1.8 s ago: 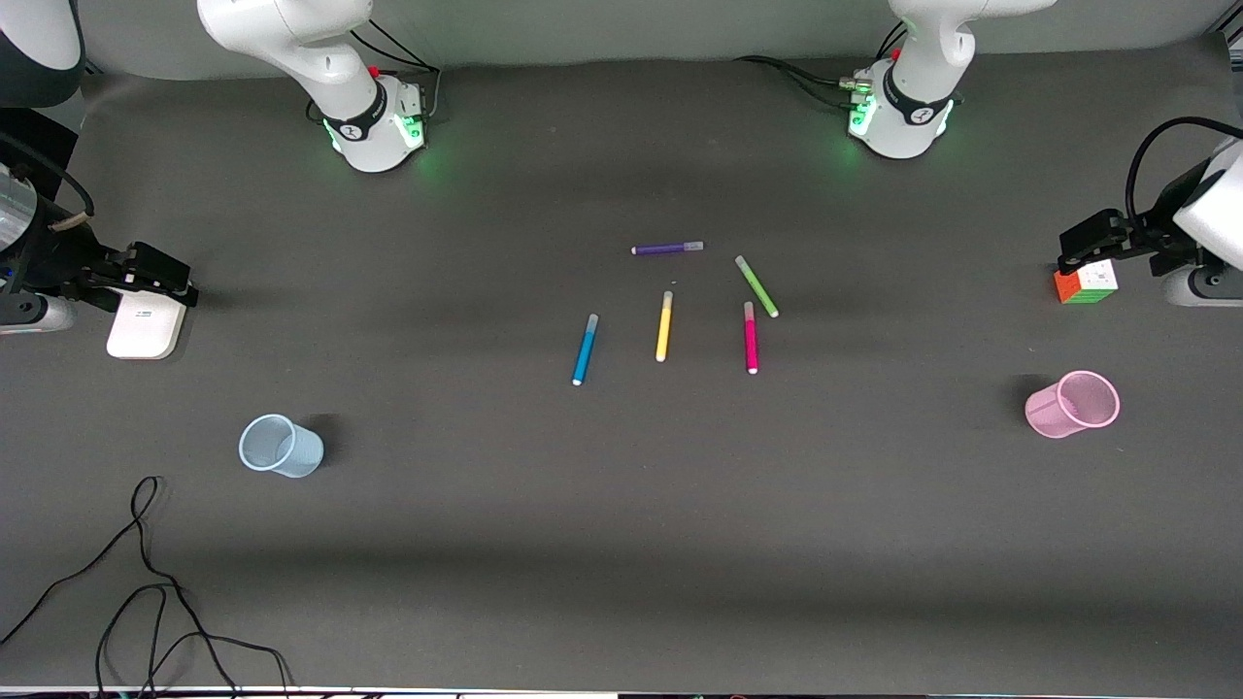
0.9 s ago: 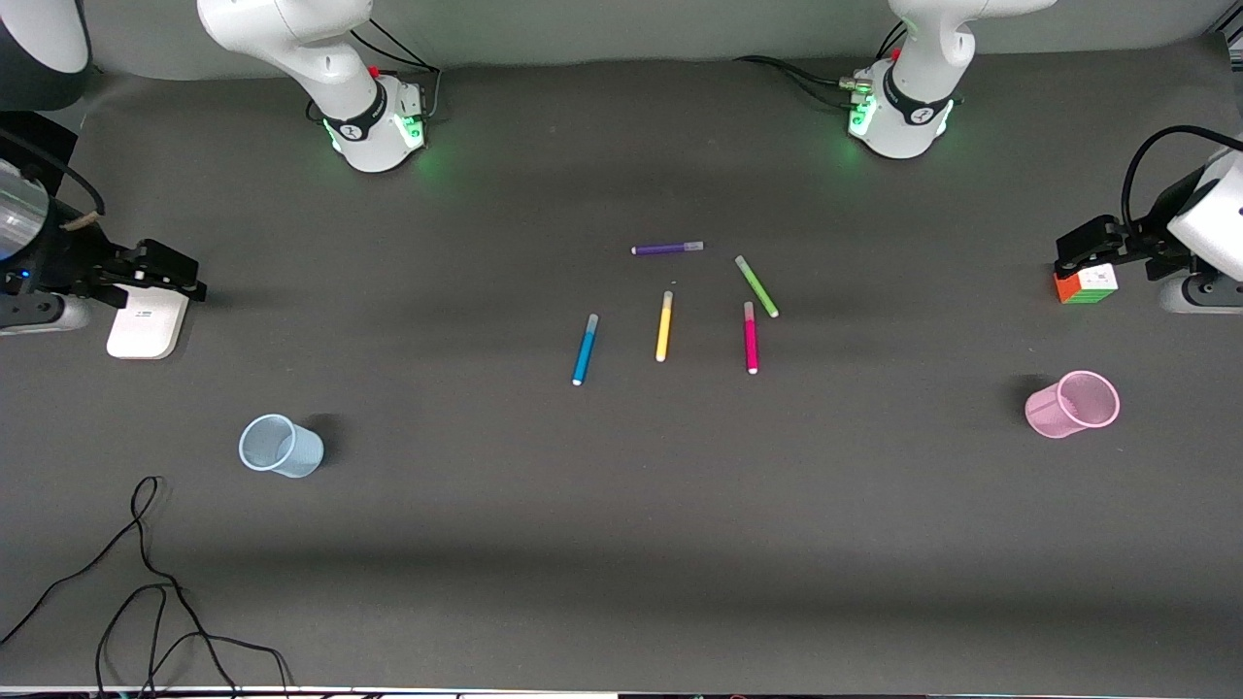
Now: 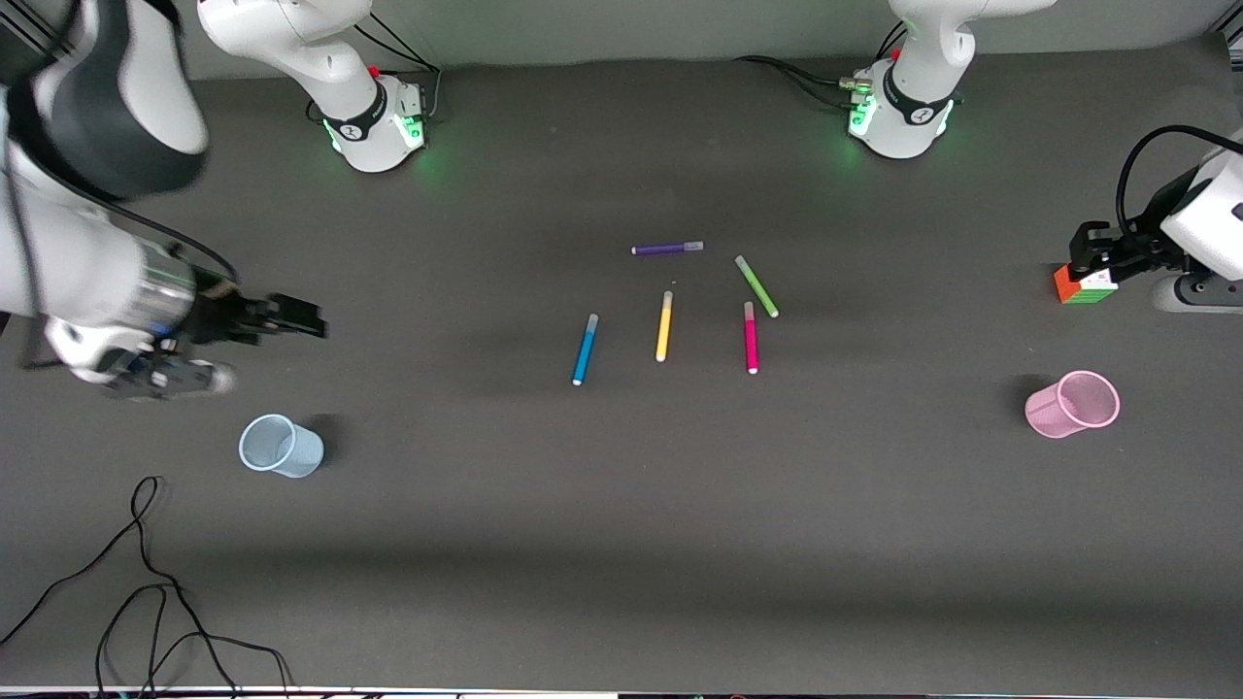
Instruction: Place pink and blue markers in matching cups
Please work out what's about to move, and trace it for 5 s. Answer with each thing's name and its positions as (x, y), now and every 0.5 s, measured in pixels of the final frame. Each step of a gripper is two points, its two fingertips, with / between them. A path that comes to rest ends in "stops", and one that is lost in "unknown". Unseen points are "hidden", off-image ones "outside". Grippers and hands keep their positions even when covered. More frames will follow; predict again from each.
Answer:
blue marker: (585, 349) (585, 349) (585, 349) (585, 349) (585, 349) (573, 360) (530, 398) (474, 440) (306, 472) (224, 475) (237, 444)
robot's left gripper: (1072, 274)/(1111, 274) (1060, 277)/(1061, 277) (912, 331)/(912, 331) (814, 357)/(816, 357) (761, 351)/(792, 348) (754, 351)/(782, 348) (738, 353)/(765, 351) (736, 348)/(763, 346) (739, 343)/(763, 341) (742, 340)/(751, 339) (811, 329)/(821, 328)
robot's right gripper: (264, 338)/(325, 332) (403, 358)/(461, 356) (499, 350)/(550, 350) (540, 367)/(585, 370) (557, 363)/(596, 367) (578, 361)/(592, 363) (571, 381)/(580, 383) (461, 449)/(471, 453) (279, 477)/(289, 484) (197, 485)/(206, 492) (226, 442)/(235, 448)

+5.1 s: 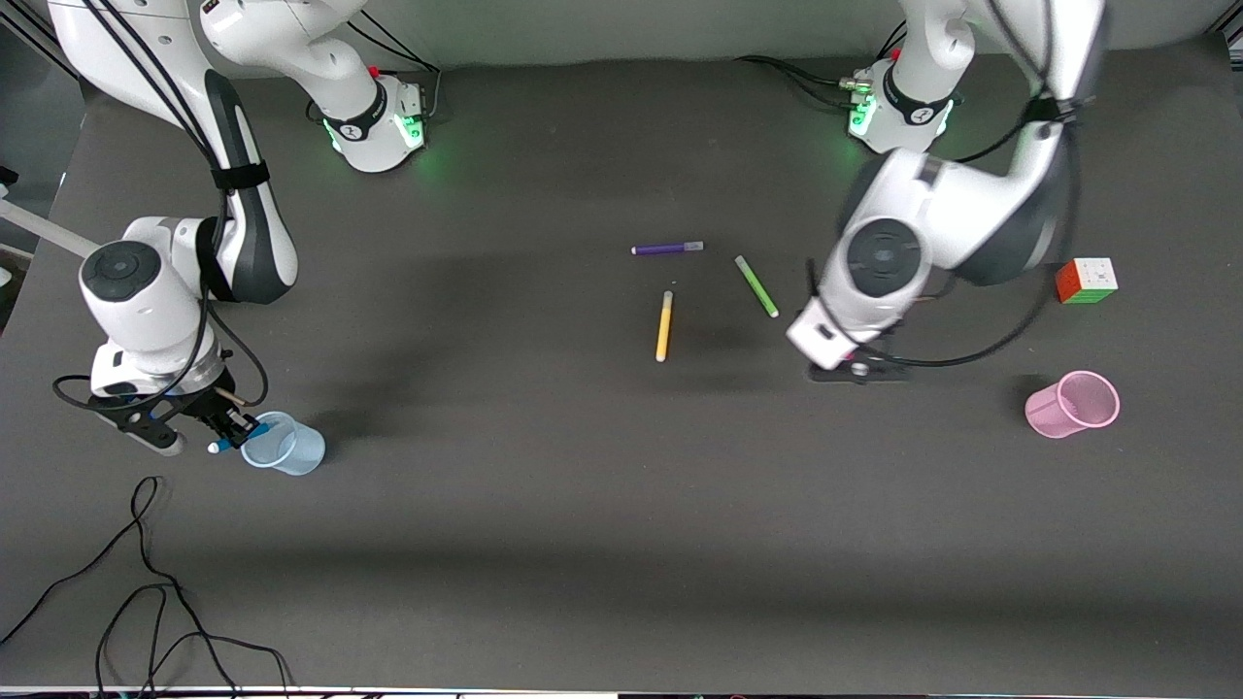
blue marker: (243, 437) (243, 439) (263, 447) stops
pink marker: hidden (1022, 338) (1099, 382) (1119, 397) (1106, 405) (1090, 409) (1078, 406) (1058, 404) stops
robot's left gripper: (834, 331)/(845, 330) (997, 348)/(1009, 351) (1096, 375)/(1108, 380) (1117, 392)/(1128, 399) (1106, 403)/(1115, 412) (1074, 402)/(1081, 411) (1066, 402)/(1073, 411) (1065, 393)/(1085, 424) (1073, 385)/(1110, 437) (1120, 359)/(1169, 411) (1095, 305)/(1162, 335)
robot's right gripper: (229, 439)/(238, 444) (229, 439)/(238, 445) (208, 434)/(245, 455) (177, 435)/(226, 465) (140, 400)/(199, 432) (114, 350)/(180, 376) (102, 336)/(166, 364) (79, 322)/(135, 352) (135, 333)/(193, 356) (153, 326)/(214, 343) (132, 292)/(199, 299)

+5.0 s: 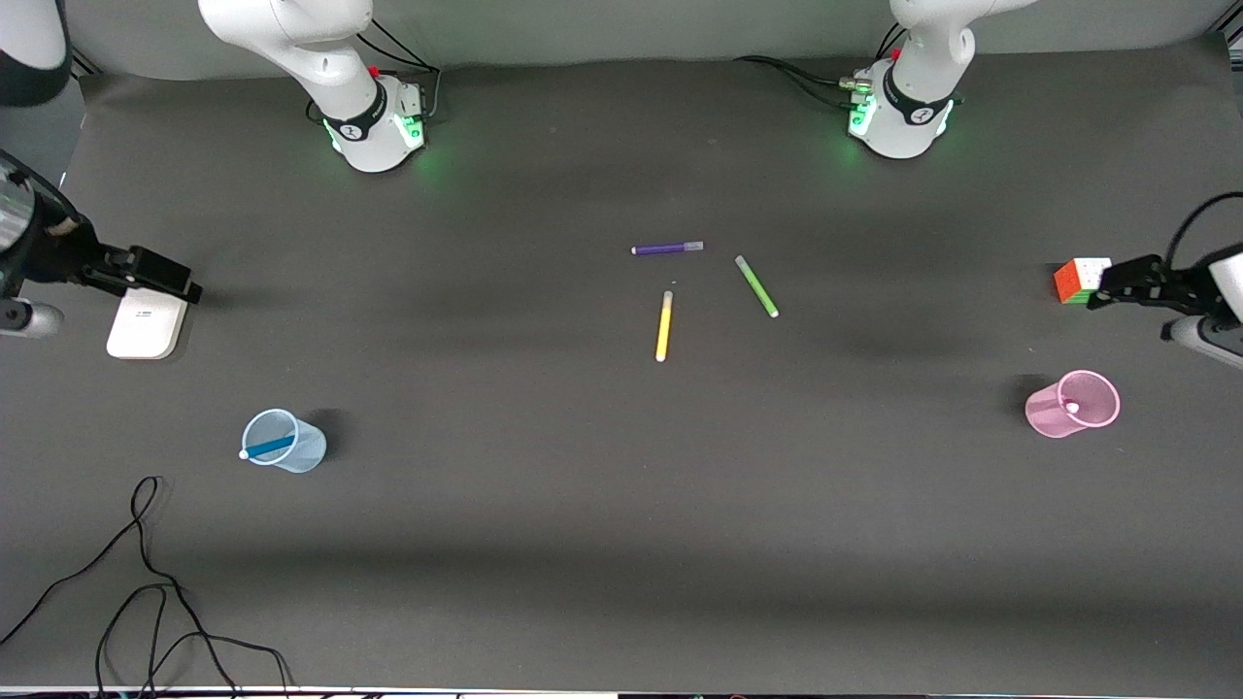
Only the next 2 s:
robot's left gripper: (1092, 303)/(1160, 331) (1070, 252)/(1157, 263) (1060, 247)/(1145, 249) (1033, 243)/(1120, 247) (1039, 255)/(1125, 258)
robot's right gripper: (130, 290)/(197, 296) (121, 262)/(187, 267) (117, 269)/(185, 271) (125, 281)/(192, 282) (123, 282)/(191, 283)

